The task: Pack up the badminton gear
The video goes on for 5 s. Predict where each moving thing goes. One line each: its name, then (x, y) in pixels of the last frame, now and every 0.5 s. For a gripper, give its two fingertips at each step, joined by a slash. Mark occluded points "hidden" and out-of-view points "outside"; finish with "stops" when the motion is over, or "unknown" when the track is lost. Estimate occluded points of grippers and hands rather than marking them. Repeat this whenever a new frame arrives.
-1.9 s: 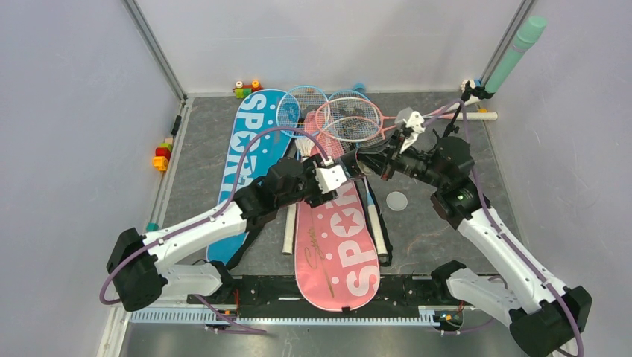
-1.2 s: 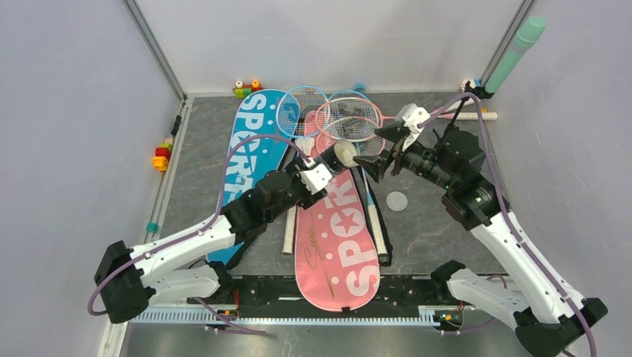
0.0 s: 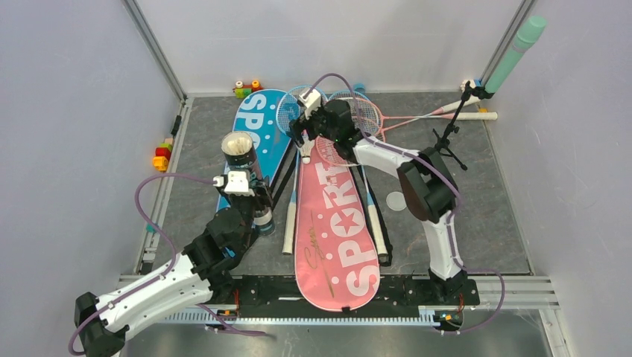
black shuttlecock tube: (251, 182) (255, 180) (255, 180) (284, 180) (318, 188) (319, 188) (319, 189) (318, 190) (319, 199) (320, 206) (319, 200)
white shuttlecock: (305, 149) (304, 154) (317, 156) (350, 150) (370, 134) (362, 145) (355, 154) (350, 164) (356, 187) hidden (358, 188)
robot's left gripper: (245, 175)/(268, 176) (249, 174)/(272, 174) (250, 173)/(272, 174) (279, 171)/(299, 180) (318, 179)/(330, 197) (321, 179)/(333, 198) (320, 178)/(332, 197) (318, 180)/(330, 199) (322, 189)/(331, 210) (324, 194)/(329, 216) (322, 188)/(330, 210)
robot's right gripper: (288, 132)/(305, 115) (293, 149)/(301, 140) (306, 148)/(306, 148) (339, 138)/(339, 138) (363, 126)/(363, 126) (353, 139)/(353, 139) (338, 161)/(349, 140) (349, 150)/(371, 126) (358, 181)/(379, 160) (343, 199)/(359, 183) (348, 194)/(367, 177)

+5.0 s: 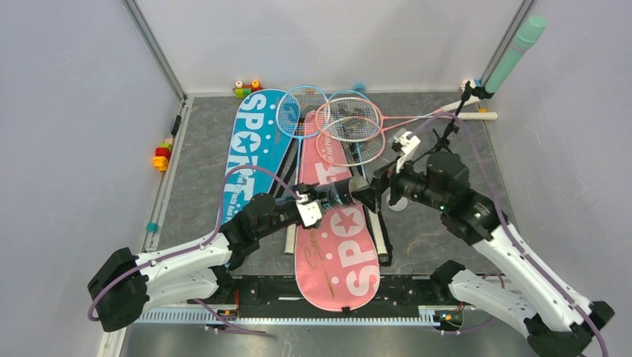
black shuttlecock tube: (319, 199) (300, 184) (275, 181) (273, 183) (280, 184) (300, 190) (313, 198) (322, 204) stops
white shuttlecock: (358, 188) (326, 153) (276, 137) (271, 140) (283, 145) (321, 162) (346, 184) (362, 198) hidden hidden hidden
round translucent tube lid: (397, 201) (397, 201) (397, 201) (397, 201) (396, 198) (395, 184) (384, 194) (375, 203) stops
robot's left gripper: (321, 187)/(329, 208) (299, 171)/(316, 186) (270, 168)/(292, 175) (271, 170)/(292, 178) (277, 171)/(297, 180) (303, 176)/(319, 193) (315, 186)/(324, 206) (325, 190)/(330, 212) (329, 192)/(333, 214) stops
robot's right gripper: (352, 192)/(371, 174) (381, 174)/(409, 164) (392, 194)/(416, 192) (402, 198)/(412, 199) (404, 198)/(404, 198) (406, 177)/(406, 177) (390, 184)/(390, 184) (381, 196)/(381, 196) stops

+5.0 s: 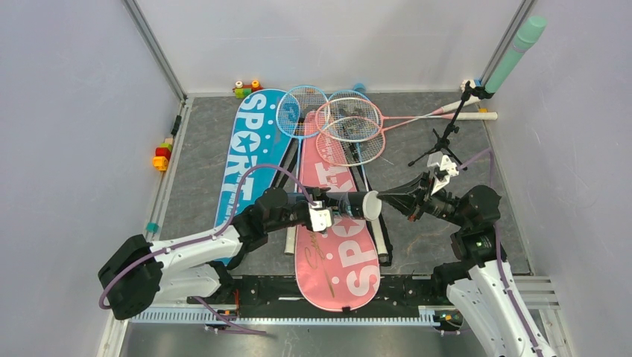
black shuttlecock tube: (324, 204) (324, 204) (324, 203) (324, 203) (323, 201) (321, 200) (311, 159) (239, 133) (208, 138) (201, 147) (181, 153)
round translucent tube lid: (372, 205) (374, 205) (373, 204) (373, 202) (369, 197) (364, 194) (346, 131) (251, 73) hidden hidden hidden
robot's left gripper: (332, 191)/(336, 213) (331, 191)/(335, 213) (332, 190)/(337, 212) (333, 190)/(337, 212) (329, 189)/(334, 210) (321, 189)/(326, 210) (311, 152)/(327, 170) (227, 118)/(248, 122) (201, 140)/(218, 144) (204, 137)/(228, 143) (224, 119)/(252, 118)
robot's right gripper: (378, 193)/(378, 193) (378, 195)/(379, 193) (376, 204)/(382, 189) (372, 209)/(382, 188) (362, 198)/(374, 179) (366, 184)/(380, 174) (392, 162)/(419, 144) (381, 191)/(405, 185) (371, 198)/(394, 190) (376, 192)/(401, 185) (375, 194)/(398, 187)

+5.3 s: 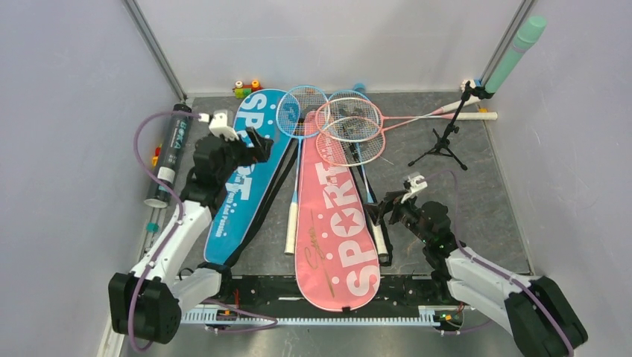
pink racket bag: (334, 219) (330, 218) (325, 217) (308, 215) (306, 222) (304, 226) (303, 225) (302, 227) (311, 223) (329, 209) (338, 199)
blue badminton racket: (297, 166) (296, 165) (294, 164) (286, 160) (285, 162) (284, 163) (284, 163) (282, 163) (277, 165) stops
blue badminton racket: (363, 172) (363, 172) (363, 172) (355, 173) (354, 174) (353, 176) (353, 176) (352, 176) (351, 174) stops
robot's left gripper: (248, 142)/(272, 140) (270, 191)/(290, 191) (275, 194)/(294, 194) (277, 199)/(296, 200) (274, 191)/(292, 193) (275, 204)/(293, 203) (282, 211)/(299, 210) (288, 212)/(305, 211) (275, 181)/(293, 184) (250, 175)/(272, 176) (241, 168)/(265, 169)
robot's right gripper: (363, 204)/(383, 194) (342, 217)/(360, 207) (337, 216)/(355, 207) (337, 209)/(337, 209) (325, 206)/(325, 206) (321, 221)/(337, 210) (323, 220)/(343, 211) (319, 214)/(319, 214) (317, 198)/(317, 198) (336, 174)/(336, 174) (342, 157)/(342, 157)

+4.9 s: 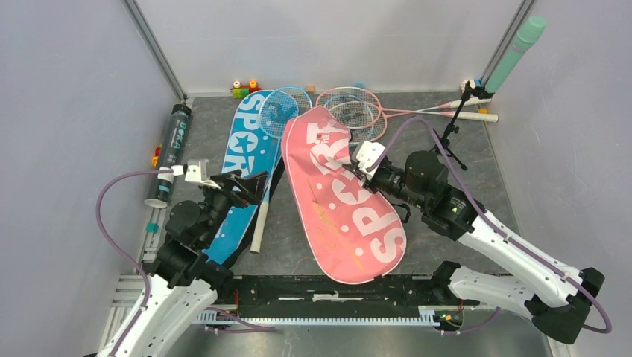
pink racket bag: (342, 198) (326, 202) (320, 193) (287, 184) (274, 187) (282, 194) (289, 202) stops
blue badminton racket: (351, 170) (351, 170) (350, 169) (341, 167) (333, 167) (334, 168) (335, 169) (332, 169) (328, 170) stops
robot's left gripper: (242, 169)/(266, 170) (279, 206)/(295, 206) (297, 220)/(297, 220) (259, 214)/(259, 213) (260, 221)/(260, 220) (281, 226)/(281, 225) (284, 231)/(285, 231) (284, 233)/(285, 232) (285, 236)/(285, 236) (274, 241)/(274, 241) (284, 223)/(285, 223)
robot's right gripper: (343, 162)/(343, 162) (349, 171)/(349, 171) (352, 168)/(353, 168) (354, 180)/(379, 176) (328, 175)/(346, 171) (329, 190)/(348, 182) (325, 166)/(339, 164) (335, 171)/(335, 171) (324, 166)/(324, 166) (330, 139)/(330, 139) (311, 180)/(328, 174)

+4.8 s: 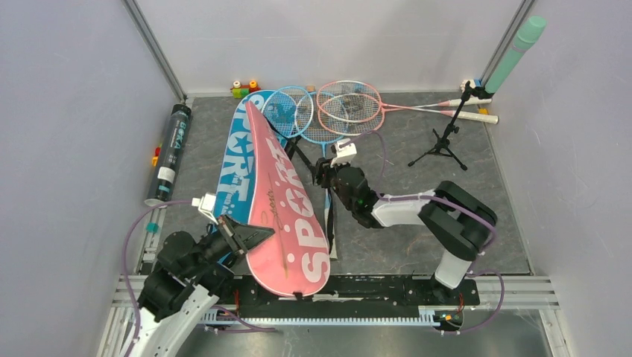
pink racket bag: (284, 207) (296, 206) (294, 209) (293, 210) (293, 210) (280, 217) (265, 195) (286, 189) (262, 207) (245, 217) (240, 220)
blue racket bag: (245, 174) (245, 174) (245, 174) (245, 174) (245, 174) (245, 174) (245, 174) (245, 174) (243, 174) (235, 172) (227, 169)
blue badminton racket: (275, 164) (275, 164) (275, 164) (275, 164) (275, 162) (274, 165) (275, 165) (275, 165) (275, 165) (270, 165) (260, 164)
blue badminton racket: (326, 172) (325, 171) (325, 171) (326, 171) (322, 157) (326, 164) (305, 162) (302, 162) (301, 162) (296, 161) (283, 159)
robot's left gripper: (273, 229)/(273, 229) (288, 228)/(288, 227) (285, 238)/(286, 238) (285, 240)/(285, 240) (284, 244)/(284, 244) (263, 250)/(264, 250) (259, 191)/(260, 191) (284, 160)/(285, 160) (229, 188)/(229, 189) (211, 205)/(211, 205) (214, 206)/(215, 206)
robot's right gripper: (311, 164)/(326, 160) (314, 190)/(329, 185) (324, 165)/(337, 164) (321, 148)/(328, 149) (325, 141)/(325, 141) (355, 115)/(355, 115) (335, 138)/(347, 135) (314, 168)/(329, 148) (305, 189)/(306, 164) (287, 187)/(278, 171) (277, 168)/(275, 158)

